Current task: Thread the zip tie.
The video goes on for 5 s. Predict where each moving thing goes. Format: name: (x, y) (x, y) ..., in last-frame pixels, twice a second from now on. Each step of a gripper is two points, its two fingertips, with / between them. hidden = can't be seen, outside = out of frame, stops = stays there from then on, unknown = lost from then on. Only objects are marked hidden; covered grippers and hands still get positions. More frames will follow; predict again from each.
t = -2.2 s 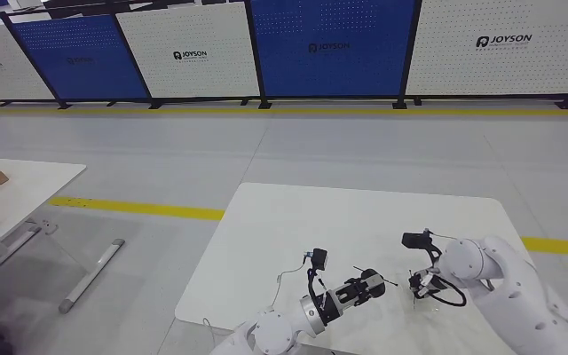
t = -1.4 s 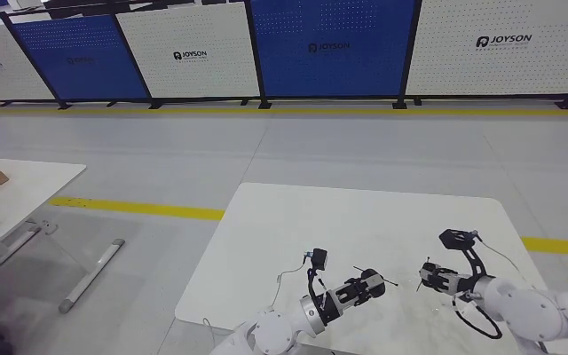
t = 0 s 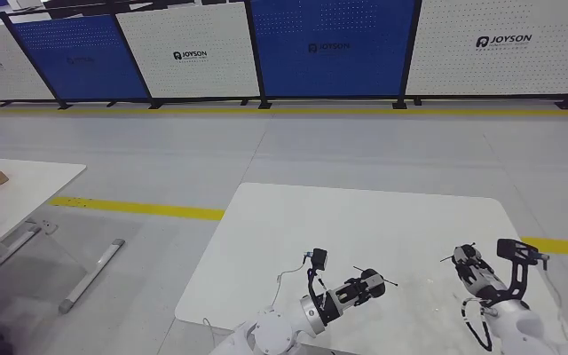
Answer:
black zip tie: (375, 276) (375, 276) (375, 276) (391, 286) (391, 286) (390, 283) (393, 275) (394, 273) (388, 273) (380, 272) (378, 274)
black zip tie: (458, 252) (458, 255) (458, 259) (466, 264) (476, 276) (462, 281) (452, 282) (451, 283) (453, 280) stops
robot's left gripper: (383, 275)/(384, 275) (383, 275)/(384, 275) (384, 275)/(384, 274) (400, 286)/(400, 286) (400, 286)/(400, 286) (400, 285)/(400, 285) (404, 273)/(404, 273) (404, 273)/(404, 273) (397, 272)/(397, 272) (388, 270)/(388, 270) (385, 272)/(386, 272)
robot's right gripper: (454, 248)/(455, 248) (454, 252)/(454, 252) (455, 253)/(455, 253) (453, 253)/(453, 253) (469, 276)/(469, 276) (460, 274)/(460, 274) (445, 276)/(445, 276) (445, 276)/(445, 276) (454, 268)/(454, 268) (452, 268)/(453, 268) (448, 271)/(449, 271)

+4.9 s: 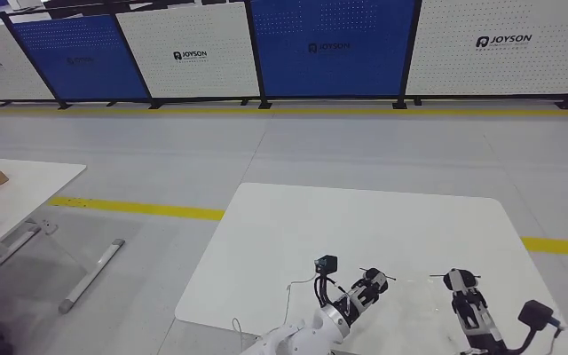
black zip tie: (455, 276) (446, 280) (446, 280) (446, 280) (442, 282) (437, 287) (435, 290) (431, 297) (427, 291) (426, 286) (425, 286)
robot's left gripper: (385, 272)/(386, 272) (387, 273)/(387, 273) (389, 275)/(390, 275) stops
robot's right gripper: (451, 268)/(451, 268) (441, 272)/(442, 272) (441, 272)/(441, 272) (441, 272)/(441, 272) (437, 273)/(437, 273) (433, 280)/(433, 280) (439, 280)/(439, 280) (428, 290)/(428, 290) (432, 283)/(432, 283) (421, 279)/(421, 279) (426, 280)/(426, 280)

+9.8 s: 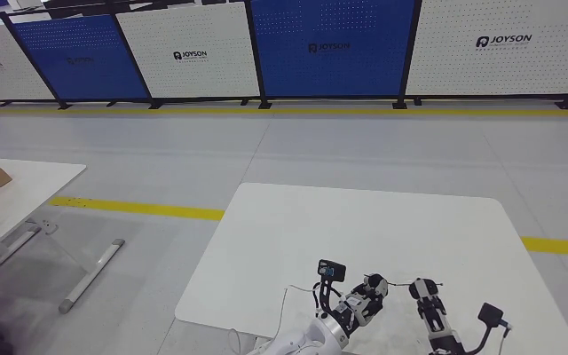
black zip tie: (419, 284) (415, 284) (411, 283) (413, 283) (412, 283) (412, 283) (407, 285) (404, 286) stops
robot's right gripper: (416, 278)/(416, 278) (413, 277)/(413, 277) (409, 277)/(409, 277) (411, 276)/(411, 276) (408, 277)/(409, 277) (408, 277)/(410, 278) (402, 279)/(406, 280) (402, 280)/(402, 280) stops

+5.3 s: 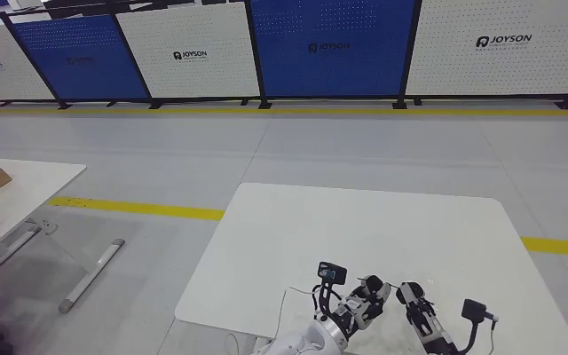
robot's left gripper: (383, 280)/(393, 284) (383, 280)/(392, 283) (386, 281)/(386, 281) (391, 286)/(391, 286) (383, 281)/(398, 288) (384, 279)/(393, 283) (387, 279)/(387, 279) (384, 279)/(392, 282) (388, 280)/(388, 281) (388, 282)/(388, 282) (384, 274)/(384, 274)

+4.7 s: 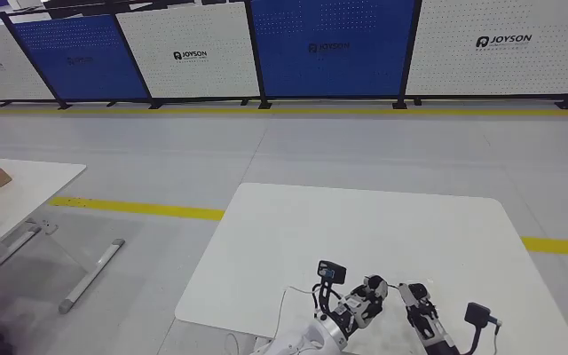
robot's left gripper: (388, 281)/(388, 281) (384, 274)/(384, 274) (386, 276)/(386, 276) (386, 278)/(387, 278) (386, 277)/(386, 277) (375, 275)/(397, 283) (388, 282)/(388, 282) (392, 285)/(392, 285) stops

